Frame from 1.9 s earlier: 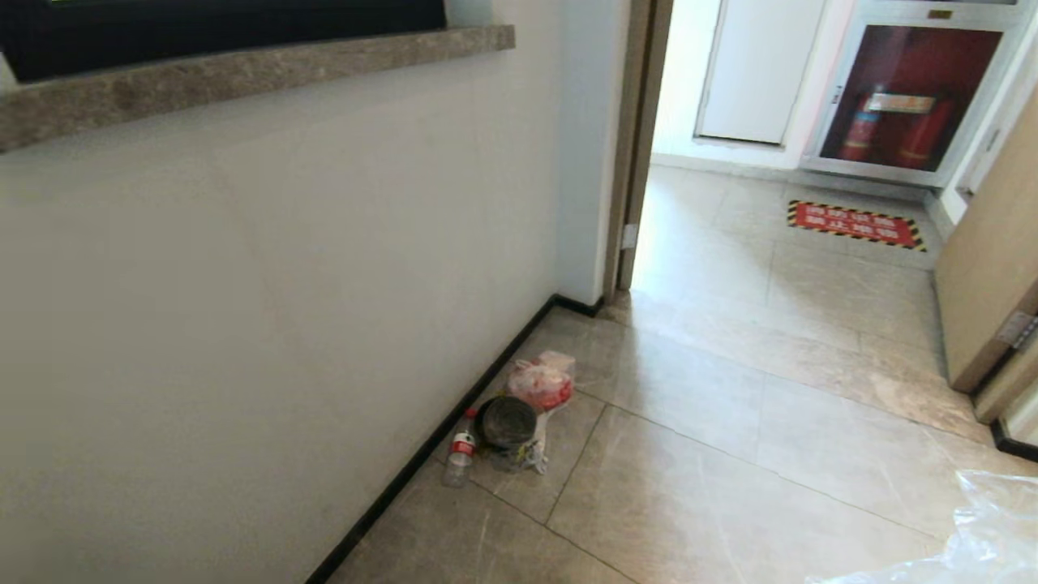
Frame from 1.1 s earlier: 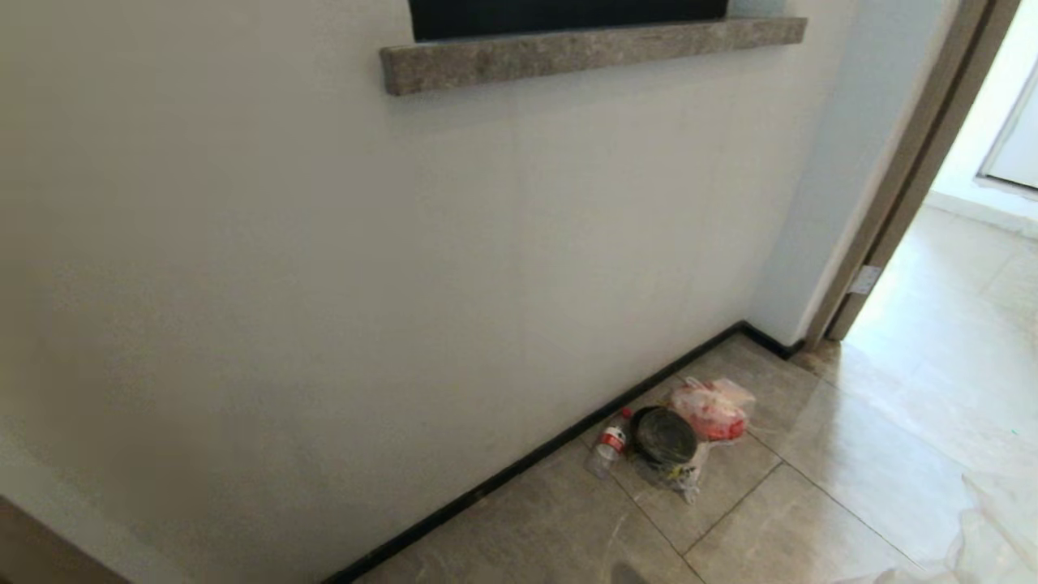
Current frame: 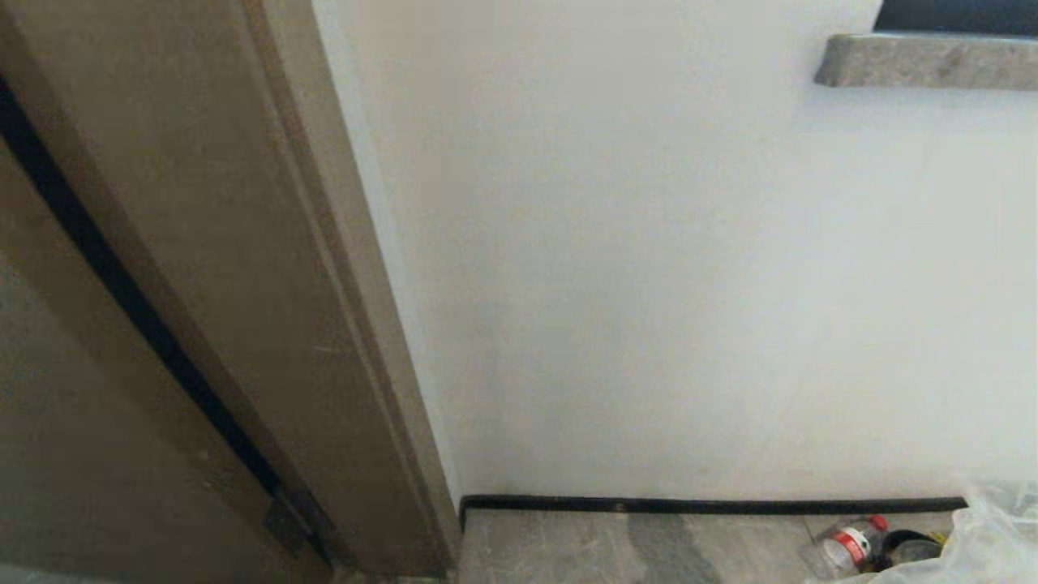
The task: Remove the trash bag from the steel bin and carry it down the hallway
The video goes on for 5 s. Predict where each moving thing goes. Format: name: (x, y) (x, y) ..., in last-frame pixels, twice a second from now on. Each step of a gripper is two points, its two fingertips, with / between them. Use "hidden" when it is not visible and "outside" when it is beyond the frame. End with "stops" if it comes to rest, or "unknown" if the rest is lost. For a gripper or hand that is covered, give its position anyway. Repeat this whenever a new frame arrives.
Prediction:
translucent plastic trash bag: (967, 558) (969, 559) (969, 560) (962, 558) (952, 554) (941, 549) (934, 544) (928, 539) (926, 535) (921, 524) (899, 494)

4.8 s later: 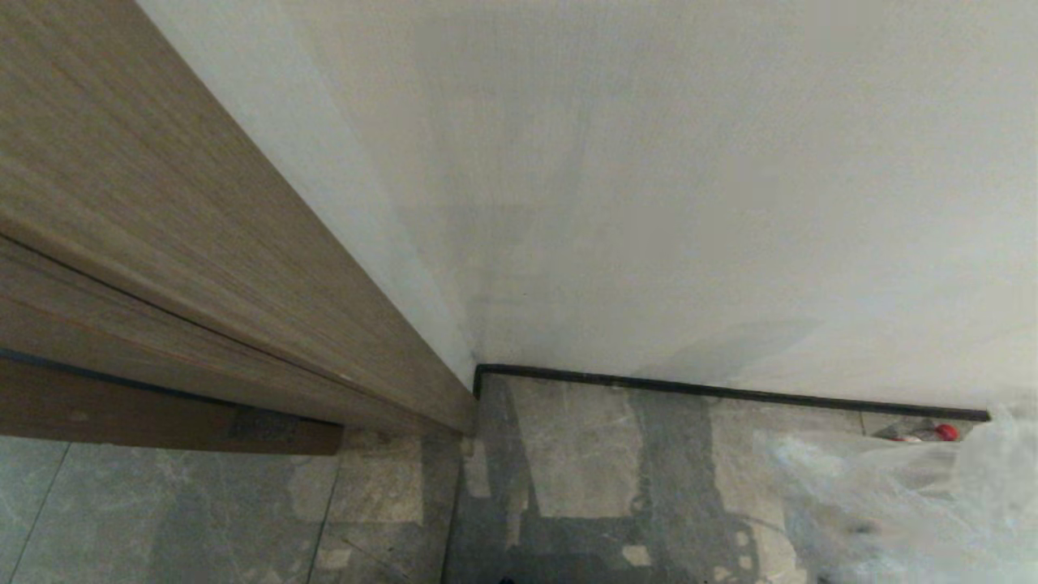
translucent plastic trash bag: (911, 509) (881, 470) (836, 463) (820, 468) (809, 475) (800, 480) (801, 478) (809, 466) (817, 453) stops
robot's right gripper: outside (954, 456)/(956, 455) (874, 456)/(876, 456) (850, 467)/(852, 467) (807, 467)/(809, 466) (783, 475)/(800, 469) (770, 461)/(819, 444) (824, 444)/(902, 426) (856, 465)/(949, 446) (877, 529)/(975, 505) (876, 470)/(979, 453)

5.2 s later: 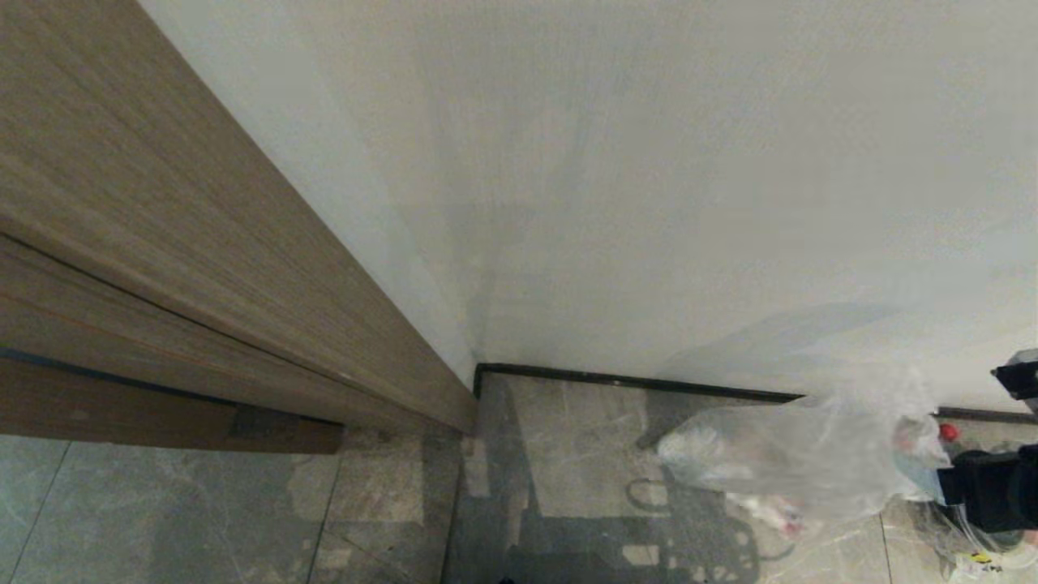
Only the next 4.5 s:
translucent plastic trash bag: (814, 453) (807, 459) (809, 468) (814, 479) (813, 480) (812, 481) (808, 485) (799, 496) (790, 506) (779, 522)
robot's right gripper: (894, 456)/(1004, 441) (940, 439)/outside (1029, 544)/outside outside outside outside stops

